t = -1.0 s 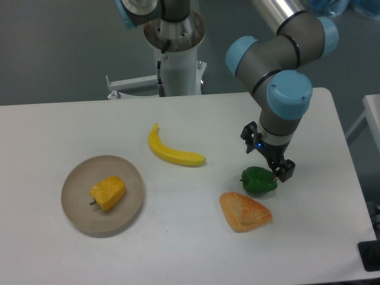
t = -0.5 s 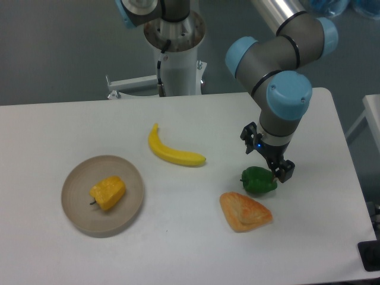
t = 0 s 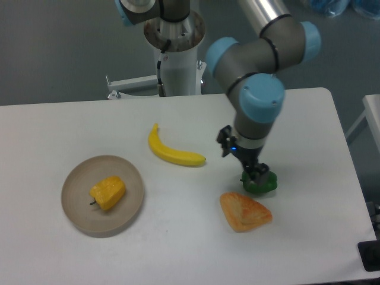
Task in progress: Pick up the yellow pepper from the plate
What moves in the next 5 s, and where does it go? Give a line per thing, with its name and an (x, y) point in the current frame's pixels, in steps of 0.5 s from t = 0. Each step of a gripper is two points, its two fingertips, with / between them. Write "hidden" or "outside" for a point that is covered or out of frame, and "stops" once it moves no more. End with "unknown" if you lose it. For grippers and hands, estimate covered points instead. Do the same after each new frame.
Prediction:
yellow bell pepper: (108, 192) (108, 192) (108, 192) (108, 192) (108, 192) (107, 193) (108, 191) (148, 174) (215, 157) (258, 149) (272, 152)
gripper: (253, 181)/(231, 156) (177, 178)/(153, 155) (136, 177)/(114, 156) (128, 189)/(105, 169) (126, 195)/(103, 175) (116, 198)/(100, 185) (109, 193)/(106, 190) (149, 173)/(145, 170) (222, 156)/(218, 153) (267, 147)/(264, 144) (276, 154)/(273, 151)

